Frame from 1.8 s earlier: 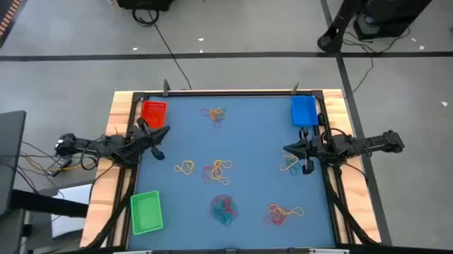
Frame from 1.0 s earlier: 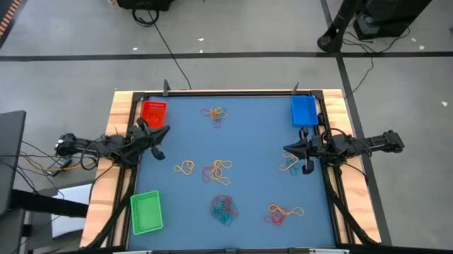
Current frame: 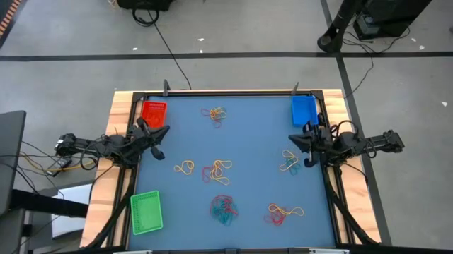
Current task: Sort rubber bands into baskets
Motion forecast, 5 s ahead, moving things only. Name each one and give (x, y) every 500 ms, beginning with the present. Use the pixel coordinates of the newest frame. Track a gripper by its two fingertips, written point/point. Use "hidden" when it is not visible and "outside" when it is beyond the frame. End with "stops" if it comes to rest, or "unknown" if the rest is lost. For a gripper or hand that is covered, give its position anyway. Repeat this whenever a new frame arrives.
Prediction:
yellow rubber band: (289, 160) (289, 160) (289, 160) (289, 160) (289, 160) (289, 160) (288, 158) (288, 140) hidden hidden hidden
teal rubber band: (292, 167) (292, 167) (292, 167) (292, 167) (292, 167) (292, 167) (292, 165) (290, 148) hidden hidden (276, 154)
robot's left gripper: (170, 128)/(170, 128) (167, 124)/(167, 125) (173, 129)/(174, 130) (185, 140)/(186, 145) (193, 144)/(194, 149) (197, 147)/(198, 152) (196, 139)/(198, 144) stops
robot's right gripper: (289, 135)/(289, 134) (282, 135)/(282, 135) (273, 137)/(275, 135) (279, 147)/(282, 143) (287, 151)/(289, 147) (285, 154)/(287, 150) (288, 151)/(288, 151) (288, 122)/(288, 121) (285, 124)/(286, 124) (282, 138)/(282, 138) (288, 133)/(288, 133)

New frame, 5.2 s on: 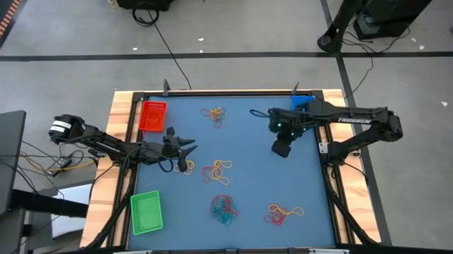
yellow rubber band: hidden hidden hidden (274, 152) (262, 153) (252, 148) (252, 145) (251, 145) (255, 143) (260, 140) hidden
teal rubber band: (276, 154) (276, 156) (276, 158) (276, 160) (261, 164) (249, 161) (249, 157) (250, 156) (250, 158) (243, 167) (239, 174)
robot's left gripper: (196, 142)/(198, 147) (196, 142)/(198, 147) (197, 141)/(198, 147) (197, 142)/(199, 147) (216, 148)/(216, 155) (237, 148)/(238, 159) (248, 151)/(248, 161) (248, 149)/(248, 157) (246, 155)/(246, 155) (245, 169)/(245, 169) (245, 160)/(245, 160)
robot's right gripper: (279, 139)/(279, 139) (280, 148)/(280, 148) (290, 137)/(290, 137) (278, 151)/(278, 151) (262, 147)/(263, 147) (255, 140)/(255, 140) (254, 138)/(254, 138) (253, 139)/(253, 138) (257, 136)/(257, 136) (270, 124)/(270, 124) (278, 123)/(278, 123)

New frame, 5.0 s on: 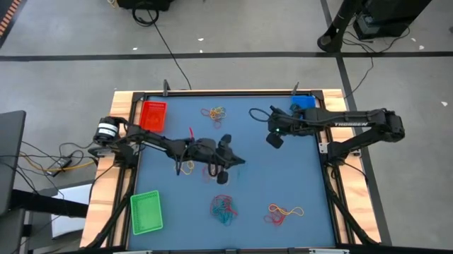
teal rubber band: (239, 174) (246, 162) (259, 157) stops
yellow rubber band: (286, 210) (286, 210) (286, 210) (286, 210) (286, 210) (286, 210) (286, 210) (286, 210) (286, 210) (285, 210) (275, 193)
robot's left gripper: (245, 160)/(245, 160) (249, 151)/(249, 152) (259, 153)/(259, 154) (254, 155)/(254, 156) (244, 152)/(245, 154) (235, 152)/(235, 157) (224, 160)/(223, 165) stops
robot's right gripper: (278, 123)/(278, 123) (292, 113)/(292, 113) (308, 102)/(308, 102) (310, 100)/(310, 100) (304, 110)/(309, 106) (292, 125)/(297, 120) (276, 166)/(278, 161) (294, 200)/(294, 196) (296, 211)/(296, 207) (295, 208)/(295, 208) (280, 180)/(280, 180)

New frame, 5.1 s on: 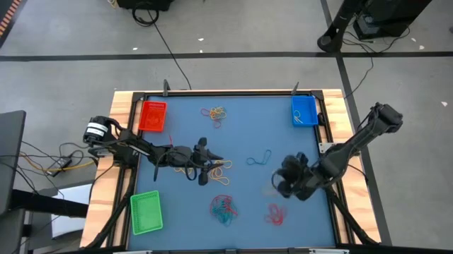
yellow rubber band: (273, 188) (282, 134) (298, 113) hidden hidden hidden (303, 119) stops
yellow rubber band: (185, 167) (185, 167) (185, 167) (185, 167) (185, 167) (185, 167) (185, 167) (185, 167) (185, 167) (186, 167) (195, 165)
robot's left gripper: (223, 159)/(223, 165) (223, 160)/(223, 165) (223, 159)/(224, 164) (223, 158)/(223, 163) (222, 157)/(223, 162) (215, 155)/(216, 161) (192, 156)/(194, 161) (187, 156)/(189, 161) (182, 157)/(184, 163) (184, 163)/(185, 166) (196, 163)/(197, 163)
robot's right gripper: (277, 171)/(277, 171) (285, 131)/(285, 131) (303, 111)/(303, 111) (316, 102)/(316, 102) (308, 105)/(312, 104) (294, 110)/(302, 107) (261, 140)/(265, 136) (255, 150)/(258, 146) (252, 153)/(255, 149) (250, 156)/(253, 152) (247, 156)/(249, 152)

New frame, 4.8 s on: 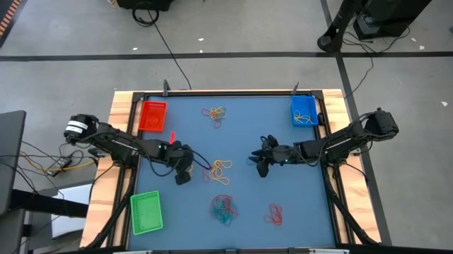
yellow rubber band: (187, 167) (208, 162) (213, 162) (218, 162) (230, 155) (243, 145) (269, 127) hidden hidden (302, 118) (302, 118)
robot's left gripper: (189, 165)/(190, 165) (209, 157)/(209, 157) (219, 154)/(219, 154) (219, 155)/(219, 156) (219, 156)/(219, 157) (218, 159)/(218, 162) (218, 158)/(218, 161) (217, 160)/(218, 163) (218, 158)/(218, 161) (217, 155)/(217, 158) (220, 159)/(220, 162)
robot's right gripper: (249, 158)/(251, 153) (244, 154)/(247, 150) (230, 159)/(232, 153) (221, 163)/(223, 158) (224, 158)/(224, 157) (244, 144)/(244, 144) (281, 121)/(281, 121) (306, 115)/(306, 115) (308, 117)/(312, 116) (287, 119)/(293, 117) (264, 139)/(267, 137)

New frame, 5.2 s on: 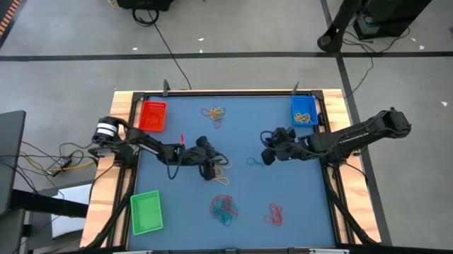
yellow rubber band: (222, 168) (222, 168) (224, 167) (228, 166) (230, 168) (232, 171) (234, 170) (254, 139) (290, 106) hidden hidden
robot's left gripper: (221, 155)/(222, 160) (222, 159)/(223, 165) (225, 161)/(225, 161) (231, 162)/(231, 162) (233, 169)/(233, 169) (235, 171)/(235, 171) (235, 166)/(235, 168) (230, 153)/(231, 159) (225, 148)/(227, 153) (225, 154)/(226, 159) (224, 155)/(226, 160)
robot's right gripper: (263, 143)/(266, 140) (262, 146)/(265, 143) (259, 151)/(261, 148) (240, 169)/(241, 165) (238, 171)/(239, 164) (236, 173)/(237, 166) (238, 164)/(238, 164) (261, 130)/(261, 130) (294, 103)/(294, 103) (305, 104)/(305, 104) (311, 102)/(311, 102)

